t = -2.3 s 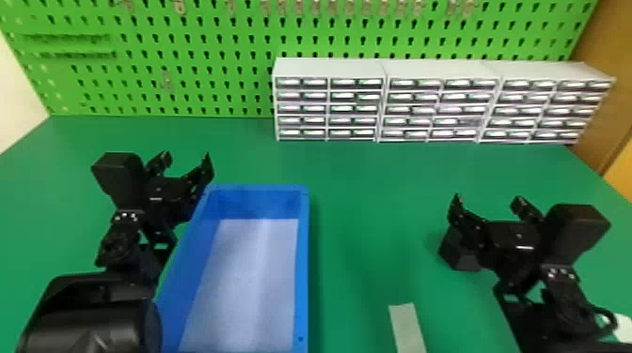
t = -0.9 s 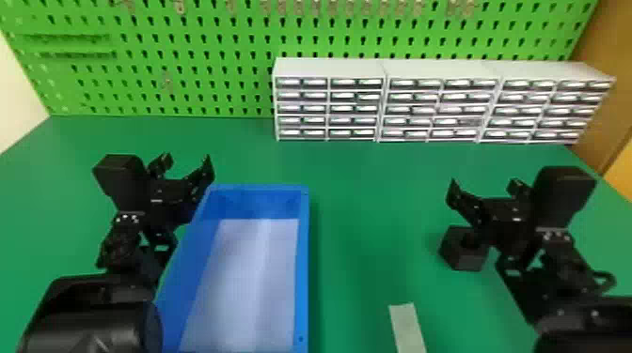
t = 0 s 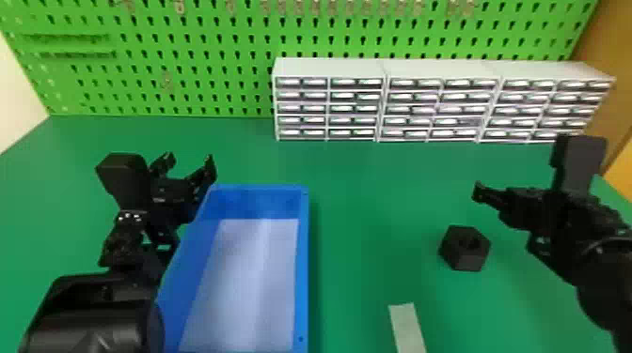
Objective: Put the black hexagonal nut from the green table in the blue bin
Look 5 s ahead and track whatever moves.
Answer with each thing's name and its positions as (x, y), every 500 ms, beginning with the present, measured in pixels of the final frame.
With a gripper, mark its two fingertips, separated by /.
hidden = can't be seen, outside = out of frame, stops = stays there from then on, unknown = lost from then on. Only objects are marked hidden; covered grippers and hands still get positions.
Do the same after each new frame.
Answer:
black hexagonal nut: (464, 247) (464, 247) (464, 247) (464, 247) (464, 247) (464, 247) (464, 247) (467, 251) (465, 250) (466, 245) (471, 228)
robot's right gripper: (478, 186)/(528, 191) (481, 191)/(530, 198) (474, 199)/(521, 205) (447, 207)/(490, 212) (436, 217)/(479, 221) (427, 229)/(468, 232) (427, 234)/(468, 237) (427, 241)/(467, 244) (439, 249)/(452, 250) (443, 246)/(456, 247) (451, 226)/(462, 227)

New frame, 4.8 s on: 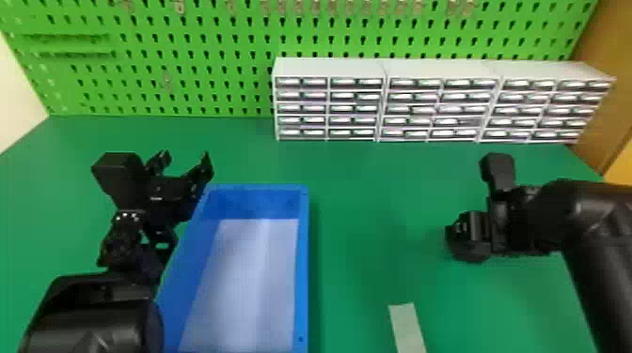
black hexagonal nut: (470, 239) (473, 211) (475, 177) (477, 143) (474, 123) (435, 123) (387, 126) (342, 134) (305, 152) (270, 170) (248, 191)
robot's right gripper: (448, 236)/(459, 237) (451, 207)/(462, 208) (449, 169)/(459, 171) (454, 134)/(465, 135) (451, 116)/(463, 116) (411, 124)/(423, 123) (359, 127)/(370, 125) (313, 136)/(324, 133) (272, 156)/(283, 152) (246, 178)/(256, 173) (225, 199)/(235, 194)

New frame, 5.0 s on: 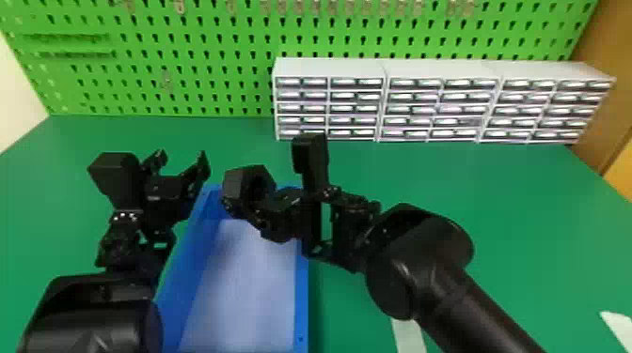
black hexagonal nut: (248, 191) (238, 211) (227, 230) (217, 249) stops
robot's left gripper: (164, 151)/(201, 151) (163, 151)/(200, 151) (163, 152)/(200, 152) (162, 154)/(199, 154) (163, 155)/(200, 156) (165, 156)/(202, 156) (166, 157)/(203, 157) (167, 158)/(204, 159) (169, 160)/(206, 160) (168, 163)/(204, 163) (162, 164)/(199, 164)
robot's right gripper: (225, 199)/(235, 194) (220, 214)/(240, 203) (229, 208)/(257, 195) (260, 178)/(288, 169) (324, 135)/(352, 132) (380, 117)/(408, 116) (449, 100)/(484, 104) (473, 111)/(515, 108) (459, 144)/(502, 139) (460, 174)/(504, 173) (468, 195)/(512, 196)

